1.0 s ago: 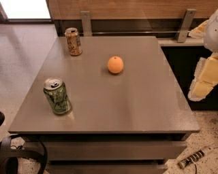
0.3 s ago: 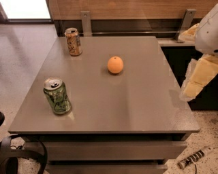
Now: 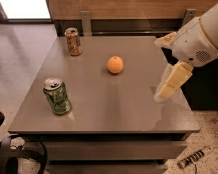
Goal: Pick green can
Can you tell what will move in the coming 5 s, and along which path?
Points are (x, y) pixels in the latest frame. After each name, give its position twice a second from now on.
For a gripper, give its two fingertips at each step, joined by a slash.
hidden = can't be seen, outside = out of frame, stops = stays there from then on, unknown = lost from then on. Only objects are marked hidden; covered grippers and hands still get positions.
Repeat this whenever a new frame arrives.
green soda can: (57, 96) (57, 96) (57, 96) (57, 96) (57, 96) (57, 96) (57, 96) (56, 97) (54, 100) (53, 101) (53, 98)
robot gripper: (155, 42)/(157, 100) (130, 44)/(129, 102) (119, 45)/(116, 104) (106, 55)/(101, 110) (91, 62)/(85, 114) (78, 68)/(73, 117) (67, 73)/(63, 122) (59, 78)/(55, 120) (53, 85)/(48, 109) (52, 87)/(47, 110) (53, 84)/(47, 107)

